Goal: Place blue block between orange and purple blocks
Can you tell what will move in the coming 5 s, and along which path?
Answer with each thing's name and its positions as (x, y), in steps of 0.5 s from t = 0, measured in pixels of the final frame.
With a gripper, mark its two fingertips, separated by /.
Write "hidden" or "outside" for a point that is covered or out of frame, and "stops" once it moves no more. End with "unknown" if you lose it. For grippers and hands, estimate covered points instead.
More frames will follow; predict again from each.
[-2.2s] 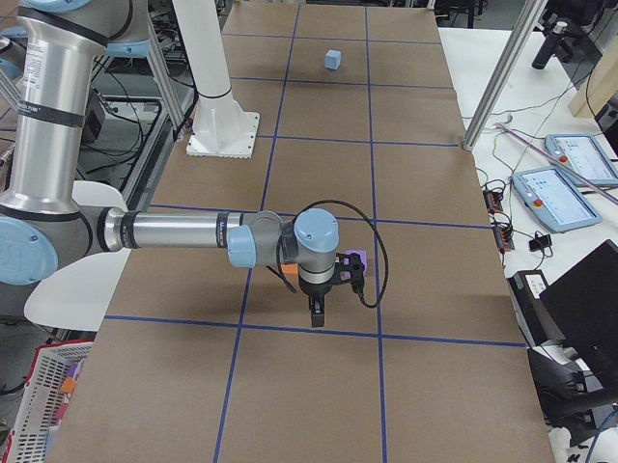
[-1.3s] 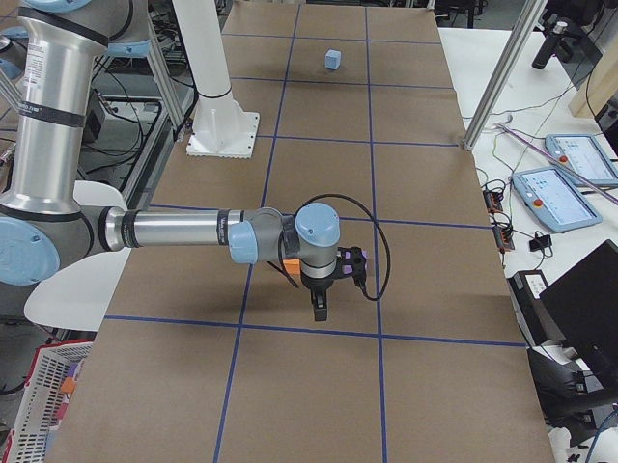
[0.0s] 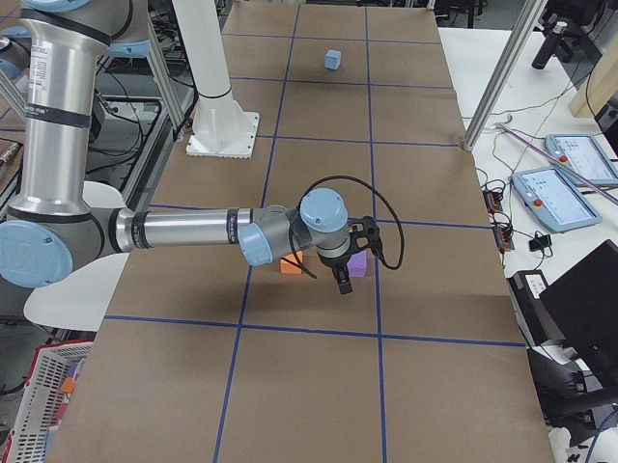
light blue block: (333, 60) (333, 60) (333, 60) (333, 61) (334, 62) (334, 64) (338, 87) (342, 111) (344, 130) (341, 135) (341, 135)
robot's left gripper: (363, 9)/(357, 14) (354, 40)/(348, 45) (341, 56)/(334, 63) (333, 57)/(325, 65) (330, 62)/(324, 69) (330, 67)/(326, 72) (338, 82)/(335, 87) (340, 117)/(339, 124) (338, 129)/(337, 137) (338, 126)/(335, 139) (361, 101)/(358, 111)
robot's right gripper: (336, 255)/(346, 286) (344, 249)/(353, 280) (343, 250)/(352, 281) (343, 251)/(352, 281) (342, 251)/(351, 282) (341, 252)/(350, 283) (340, 253)/(348, 284) (339, 254)/(348, 285) (339, 254)/(347, 285) (340, 252)/(348, 283) (353, 226)/(359, 257)

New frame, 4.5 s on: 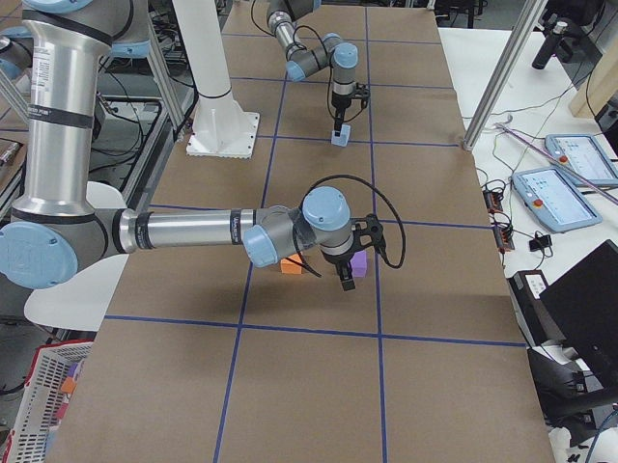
light blue block: (341, 135) (341, 135) (341, 135) (341, 135) (341, 135) (341, 135) (341, 135) (341, 135) (342, 137) (343, 146) (342, 172)
robot's left gripper: (339, 125)/(336, 138) (365, 97)/(361, 107) (396, 53)/(390, 62) (396, 16)/(388, 23) (371, 2)/(364, 11) (348, 1)/(344, 10) stops
robot's right gripper: (341, 251)/(349, 282) (354, 222)/(360, 252) (366, 164)/(366, 190) (354, 119)/(351, 139) (339, 111)/(335, 128) (339, 116)/(335, 131) (342, 122)/(338, 137) (340, 127)/(337, 141) (340, 130)/(338, 138) (342, 139)/(342, 149) (343, 167)/(344, 177)

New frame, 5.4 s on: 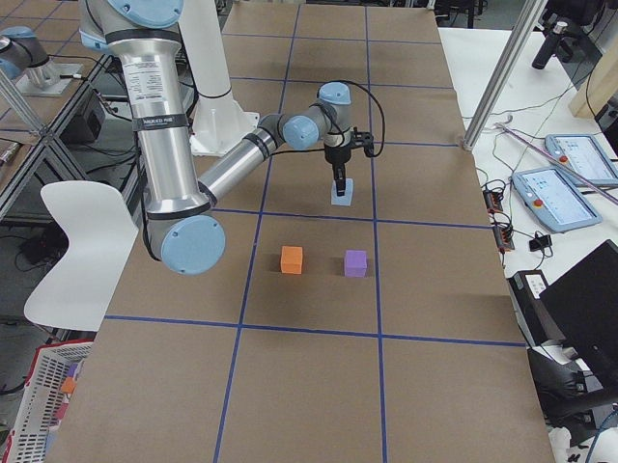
light blue block: (342, 192) (335, 223) (331, 240) (328, 247) (326, 255) stops
robot's right gripper: (339, 186)/(340, 196) (333, 215)/(335, 228) (320, 241)/(321, 254) (321, 246)/(322, 259) (323, 247)/(323, 260) (323, 247)/(323, 260) (323, 246)/(324, 260) (328, 234)/(330, 257) (339, 241)/(342, 266) (328, 274)/(331, 306) (304, 300)/(303, 334)

